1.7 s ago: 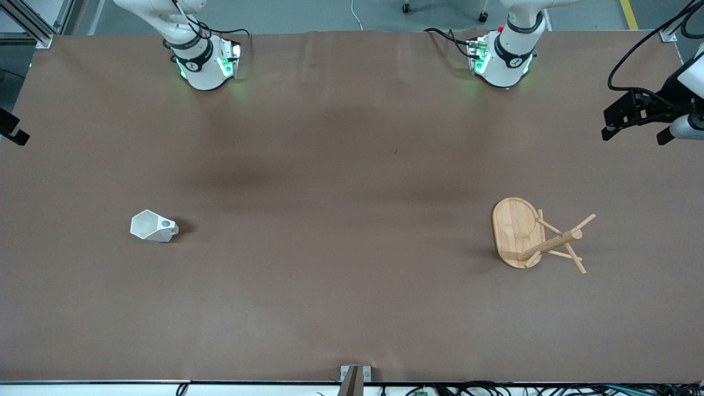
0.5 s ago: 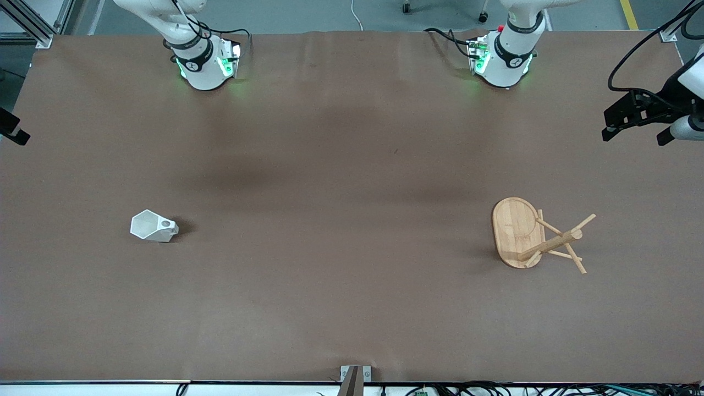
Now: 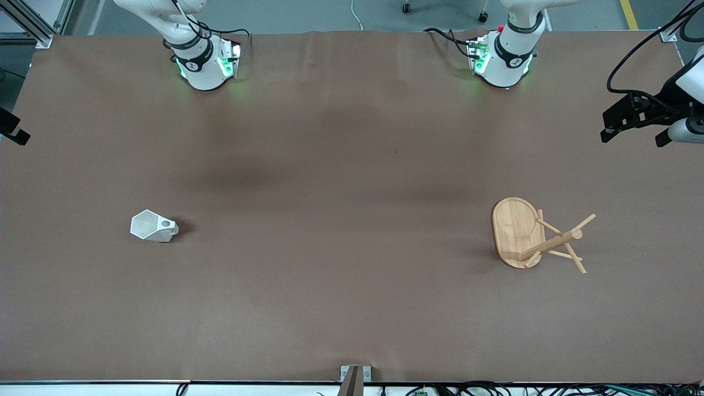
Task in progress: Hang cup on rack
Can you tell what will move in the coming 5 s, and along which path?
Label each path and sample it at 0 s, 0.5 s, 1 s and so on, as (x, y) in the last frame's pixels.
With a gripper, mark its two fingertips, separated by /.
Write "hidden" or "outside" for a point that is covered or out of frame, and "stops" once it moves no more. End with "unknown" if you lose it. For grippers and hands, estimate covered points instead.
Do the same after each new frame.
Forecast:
white faceted cup: (153, 227) (153, 227) (153, 227) (153, 227) (153, 227) (153, 227) (153, 227) (153, 227) (153, 227) (151, 226) (157, 212)
robot's left gripper: (604, 139)/(655, 143) (602, 140)/(653, 144) (598, 141)/(648, 145) (595, 143)/(645, 148) (595, 145)/(644, 149) (594, 145)/(644, 150) (585, 148)/(634, 154) (500, 166)/(543, 183) (405, 155)/(439, 180) (353, 129)/(380, 159) (330, 131)/(347, 166)
robot's right gripper: outside/(25, 140) outside/(25, 140) outside/(24, 140) outside/(24, 141) (15, 174)/(55, 182) (72, 220)/(106, 223) (99, 228)/(130, 227) (106, 231)/(135, 230) (122, 228)/(142, 227) (134, 229)/(136, 228) (128, 218)/(129, 218)

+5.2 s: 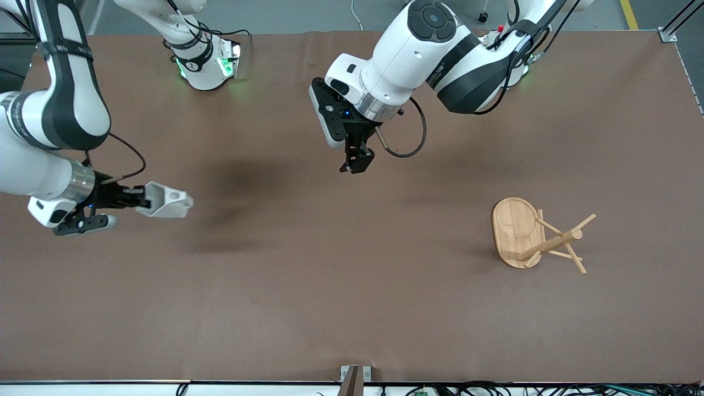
white faceted cup: (164, 201) (246, 167) (274, 134) (289, 128) (297, 128) (304, 127) (308, 125) (311, 127) (316, 136) (331, 154) (375, 194)
robot's left gripper: (329, 134)/(343, 169) (324, 128)/(335, 164) (320, 127)/(331, 164) (321, 129)/(333, 166) (323, 125)/(332, 162) (314, 109)/(322, 147) (314, 111)/(321, 145) (316, 115)/(322, 146) (322, 123)/(328, 153) (335, 138)/(345, 168) (371, 174)/(393, 199)
robot's right gripper: (148, 204)/(149, 204) (232, 174)/(233, 173) (264, 144)/(265, 143) (280, 139)/(280, 138) (286, 140)/(287, 140) (296, 139)/(297, 138) (300, 137)/(301, 136) (301, 137)/(302, 136) (285, 149)/(295, 134) (196, 188)/(220, 175) (93, 202)/(132, 198)

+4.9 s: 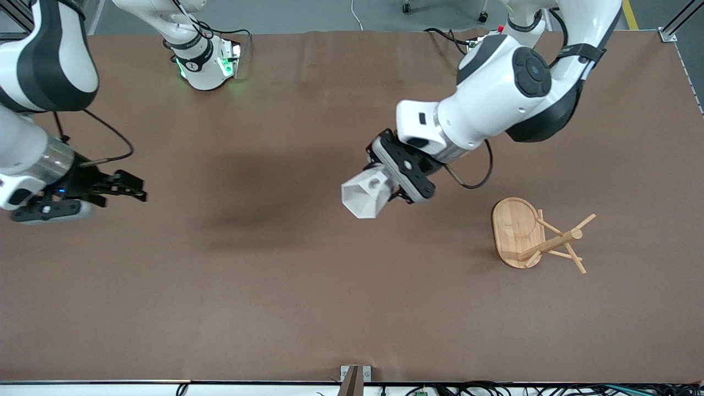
white faceted cup: (367, 192) (418, 207) (463, 210) (493, 200) (513, 201) (514, 207) (507, 215) (514, 222) (520, 226) (526, 229) (531, 232)
robot's left gripper: (365, 169)/(386, 196) (401, 193)/(428, 208) (456, 193)/(483, 201) (482, 179)/(508, 189) (502, 183)/(527, 194) (504, 189)/(528, 200) (497, 197)/(520, 211) (507, 204)/(530, 219) (513, 206)/(535, 221) (516, 210)/(539, 224) (521, 213)/(544, 227)
robot's right gripper: (108, 203)/(145, 197) (45, 176)/(89, 181) (28, 167)/(74, 174) outside/(47, 155) (3, 144)/(47, 153) (5, 143)/(48, 151) (1, 143)/(44, 153) outside/(36, 146) outside/(27, 146) outside/(24, 145) outside/(23, 146)

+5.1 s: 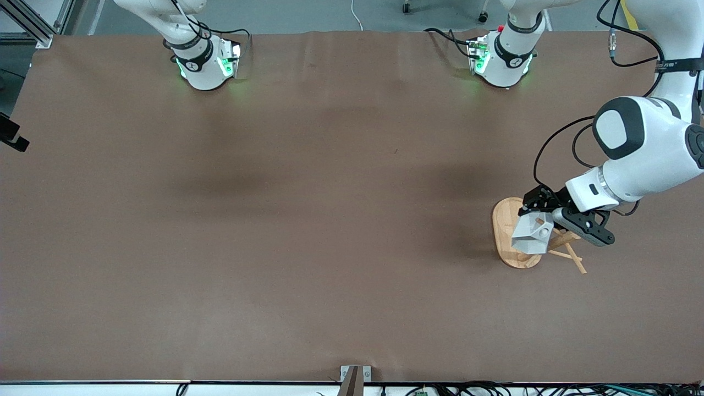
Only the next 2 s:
robot's left gripper: (521, 214)/(545, 228) (521, 211)/(550, 228) (532, 181)/(566, 194) (550, 151)/(593, 160) (580, 120)/(626, 126)

